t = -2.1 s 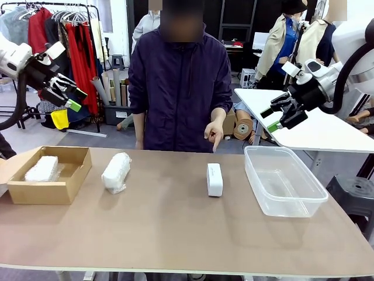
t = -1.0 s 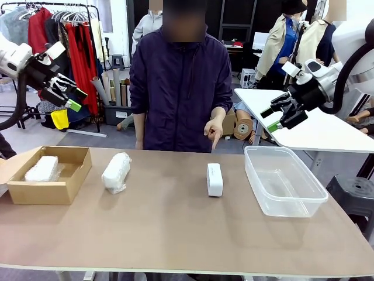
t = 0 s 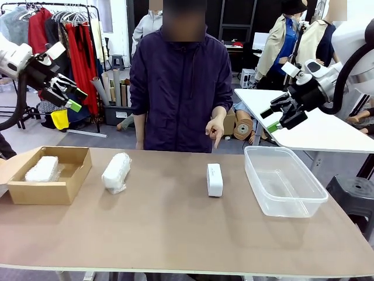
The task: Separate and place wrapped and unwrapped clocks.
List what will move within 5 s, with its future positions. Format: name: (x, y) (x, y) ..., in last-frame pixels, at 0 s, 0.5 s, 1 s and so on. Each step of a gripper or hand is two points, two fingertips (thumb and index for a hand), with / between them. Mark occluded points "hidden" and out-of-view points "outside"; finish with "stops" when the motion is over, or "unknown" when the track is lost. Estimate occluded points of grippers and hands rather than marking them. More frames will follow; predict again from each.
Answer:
robot's right gripper: (261, 117)/(267, 130) (233, 118)/(235, 131) (237, 121)/(231, 135) (247, 128)/(239, 140) (247, 128)/(239, 140) (236, 135)/(217, 144) (240, 157)/(216, 162) (237, 165)/(213, 168) (237, 167)/(213, 169) (232, 173)/(209, 173) (229, 179)/(206, 176)

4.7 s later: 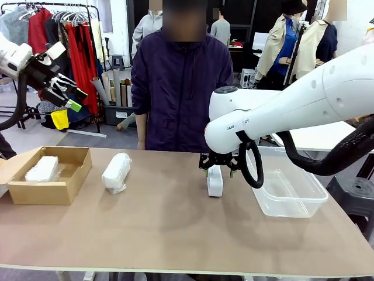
white unwrapped clock: (214, 180) (214, 180) (218, 180) (219, 180) (218, 164) (218, 148) (218, 134) (217, 133) (216, 133) (220, 131) (246, 124)
robot's right gripper: (231, 176)/(208, 175) (229, 180)/(206, 176) (227, 183)/(210, 181) (224, 183)/(212, 181) (223, 166)/(210, 167) (226, 146)/(213, 149) (223, 131)/(210, 135) (222, 131)/(209, 134) (221, 131)/(209, 135) (222, 131)/(210, 135) (251, 124)/(241, 127)

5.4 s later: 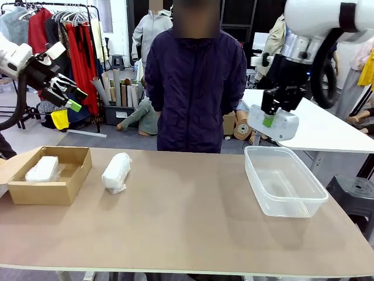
white unwrapped clock: (273, 122) (295, 131) (299, 151) (298, 153) (293, 162) (287, 170) (284, 178) (282, 184) (280, 188) stops
robot's right gripper: (276, 124)/(265, 125) (299, 132)/(286, 133) (303, 151)/(289, 152) (303, 154)/(289, 155) (300, 162)/(287, 162) (293, 171)/(280, 171) (285, 182)/(272, 182) (284, 187)/(272, 187) (289, 185)/(268, 185) (291, 180)/(268, 179) (292, 180)/(269, 179)

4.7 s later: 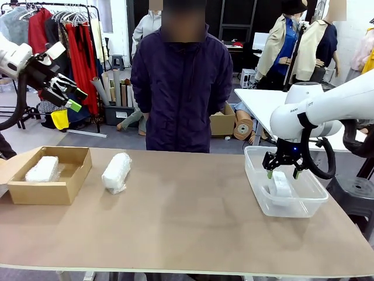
hand on the left: outside outside outside outside outside outside outside (160, 146)/(158, 152) (165, 152)/(161, 157) (157, 129)/(158, 134) (152, 128)/(148, 136)
robot's right gripper: (293, 178)/(270, 177) (292, 180)/(269, 179) (292, 175)/(269, 175) (275, 144)/(258, 147) (258, 129)/(253, 133) (244, 114)/(250, 118) (243, 108)/(248, 116) (241, 112)/(243, 121) stops

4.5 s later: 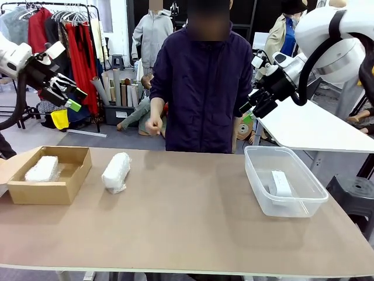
hand on the left: (157, 129)/(158, 134) (152, 128)/(148, 136) (148, 128)/(137, 137) (145, 128)/(131, 138) (145, 128)/(131, 139) (147, 129)/(133, 139) stops
hand on the right: (231, 154)/(233, 160) (229, 155)/(231, 161) (227, 157)/(229, 163) stops
robot's left gripper: (79, 109)/(86, 97) (79, 109)/(86, 97) (79, 109)/(86, 97) (79, 109)/(86, 97) (88, 108)/(86, 99) (98, 126)/(86, 117) (103, 134)/(89, 125) (105, 140)/(88, 133) (120, 147)/(99, 145) (123, 159)/(103, 157) (126, 166)/(105, 164)

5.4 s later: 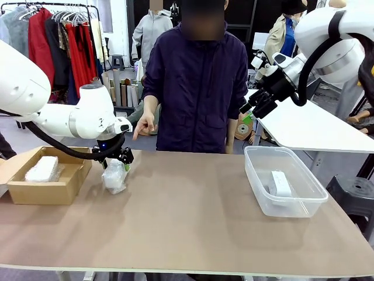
bubble-wrapped clock: (116, 173) (116, 173) (116, 164) (115, 153) (117, 138) (122, 121) (122, 120) (122, 121) (115, 122) (86, 123) (66, 137)
hand on the left: (147, 129)/(134, 140) (148, 127)/(137, 136) (151, 135)/(143, 142) (155, 145)/(150, 151) (157, 150)/(154, 156) outside outside outside outside outside outside
robot's left gripper: (127, 170)/(107, 168) (128, 170)/(108, 168) (124, 170)/(113, 169) (123, 158)/(111, 157) (127, 131)/(115, 130) (134, 115)/(121, 114) (134, 115)/(121, 113) (134, 116)/(121, 114) (129, 117)/(115, 115) (100, 118)/(85, 115) (76, 130)/(61, 128)

